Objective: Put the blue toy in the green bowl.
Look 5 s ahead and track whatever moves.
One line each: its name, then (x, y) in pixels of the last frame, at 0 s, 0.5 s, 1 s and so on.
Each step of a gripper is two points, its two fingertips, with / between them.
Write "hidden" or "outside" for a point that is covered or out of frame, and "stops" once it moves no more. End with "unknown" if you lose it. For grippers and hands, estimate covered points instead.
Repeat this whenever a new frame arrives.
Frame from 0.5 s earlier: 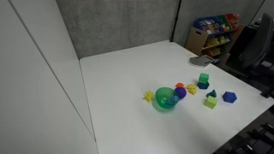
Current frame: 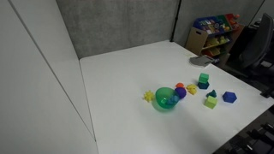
gripper: (265, 65)/(259, 73) (253, 59)/(245, 66) (233, 52)/(219, 57) (219, 56)/(204, 59) (219, 63)/(204, 64) (223, 74)/(209, 74) (225, 82)/(210, 81) (225, 84)/(210, 83) (226, 88)/(212, 86) (223, 94)/(210, 93) (215, 94)/(209, 93)

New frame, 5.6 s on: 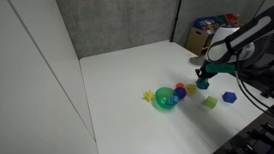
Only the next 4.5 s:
small teal toy: (200, 83) (189, 82) (178, 84) (172, 93) (165, 101) stops
gripper: (202, 82)/(200, 82) (190, 79)/(188, 79) (180, 83)/(178, 83) (174, 90)/(172, 91) (176, 90)/(167, 92) (186, 83)/(173, 84) (201, 69)/(188, 71) (220, 62)/(206, 64) (243, 53)/(227, 56) (272, 30)/(256, 33)

